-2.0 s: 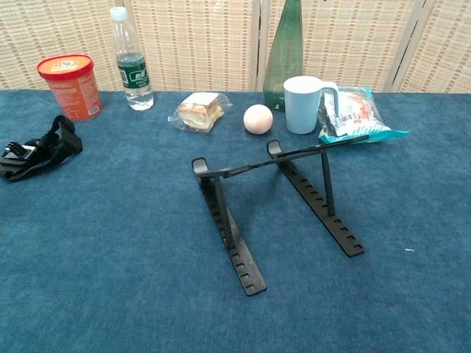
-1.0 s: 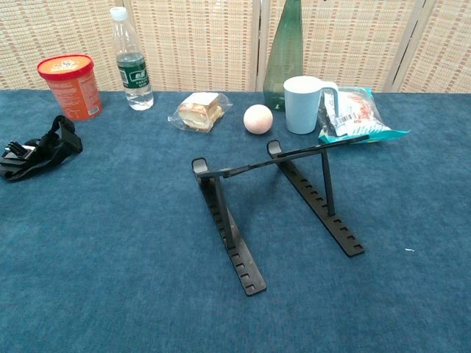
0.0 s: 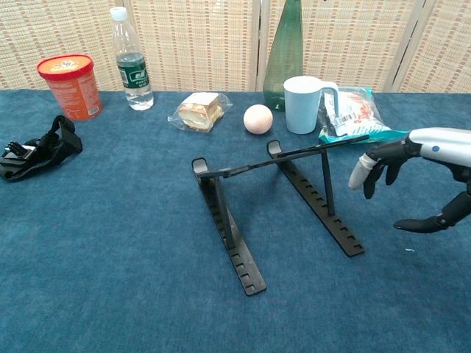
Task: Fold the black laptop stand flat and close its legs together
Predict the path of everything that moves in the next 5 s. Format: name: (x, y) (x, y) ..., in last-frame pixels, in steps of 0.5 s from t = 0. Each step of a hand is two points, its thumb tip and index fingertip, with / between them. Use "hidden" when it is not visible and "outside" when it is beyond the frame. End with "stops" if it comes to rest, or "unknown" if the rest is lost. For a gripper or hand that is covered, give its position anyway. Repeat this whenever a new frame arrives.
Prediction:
black laptop stand: (272, 204) (269, 193) (261, 173) (256, 163) stops
right robot hand: (394, 225)/(352, 186) (346, 195)/(311, 161) (309, 156)/(278, 122) (289, 133)/(260, 99) (298, 140)/(268, 106) (304, 162)/(275, 129) (290, 169)/(264, 139) (286, 168)/(262, 140) (290, 166)/(264, 139) (283, 156)/(248, 114) (246, 152)/(201, 93)

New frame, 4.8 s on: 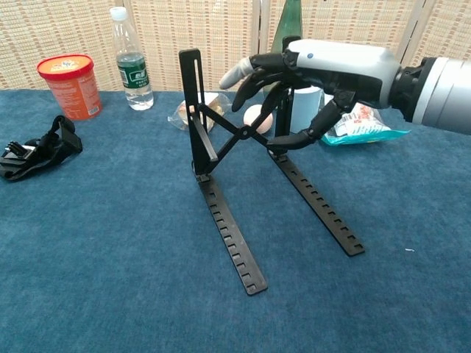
black laptop stand: (255, 161) (255, 161) (255, 161) (255, 161) (254, 161) (253, 160) (253, 160) (253, 160) (253, 160) (256, 164) (267, 201)
right robot hand: (267, 144)/(222, 86) (215, 165)/(171, 104) (179, 181)/(141, 120) (177, 184)/(147, 129) (176, 185)/(149, 131) (189, 157)/(155, 93) (265, 84)/(230, 16) (293, 60)/(266, 0) (285, 57)/(271, 7) (294, 59)/(273, 15) (360, 49)/(312, 3)

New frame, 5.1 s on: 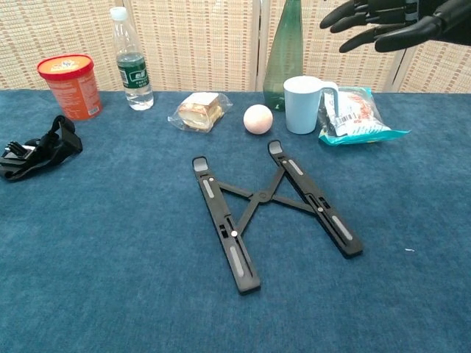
black laptop stand: (269, 210) (270, 210) (270, 210) (270, 210) (269, 210) (254, 207) (237, 206) (233, 206) (233, 206) (231, 206) (226, 204)
left robot hand: outside (0, 143)/(23, 66) (60, 150)/(100, 72) (95, 166)/(132, 95) (120, 177)/(155, 112) (120, 180)/(153, 118) (131, 182)/(162, 121) (154, 186)/(183, 128) (163, 190)/(192, 134) (167, 193)/(195, 137) (169, 194)/(196, 139)
right robot hand: (376, 46)/(322, 0) (386, 134)/(324, 49) (368, 193)/(297, 119) (360, 205)/(291, 138) (349, 217)/(282, 155) (324, 222)/(259, 161) (307, 217)/(242, 149) (307, 213)/(240, 144) (305, 220)/(239, 155) (295, 223)/(227, 163) (285, 221)/(218, 159)

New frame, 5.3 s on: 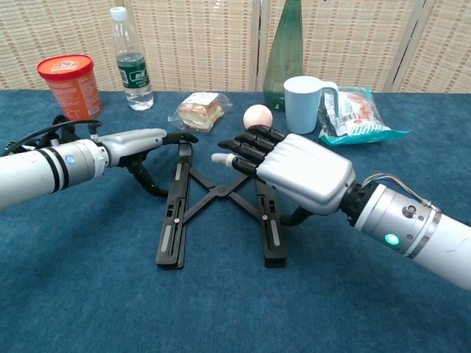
black laptop stand: (222, 204) (213, 201) (210, 206) (210, 206) (210, 206) (210, 206) (208, 206) (203, 205) stops
left robot hand: (171, 195)/(197, 140) (176, 196)/(205, 139) (172, 194)/(199, 136) (134, 172)/(158, 113) (112, 162)/(134, 103) (106, 163)/(126, 104) (106, 164)/(126, 105) (108, 164)/(129, 105) (108, 164)/(128, 105) (107, 162)/(128, 102) (100, 156)/(122, 92)
right robot hand: (279, 220)/(213, 157) (256, 214)/(189, 148) (245, 215)/(177, 145) (258, 221)/(174, 162) (261, 236)/(167, 203) (252, 245)/(160, 223) (244, 242)/(156, 222) (232, 235)/(155, 217) (221, 230)/(161, 218) (225, 217)/(169, 198) (286, 181)/(219, 128)

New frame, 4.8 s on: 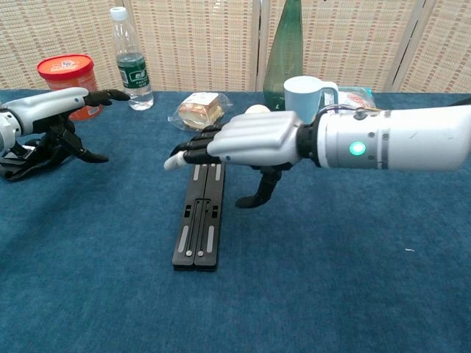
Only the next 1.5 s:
left robot hand: (107, 160)/(130, 98) (79, 150)/(101, 81) (28, 142)/(43, 64) outside
right robot hand: (237, 204)/(166, 166) (362, 152)/(306, 83) (470, 125)/(442, 51) outside

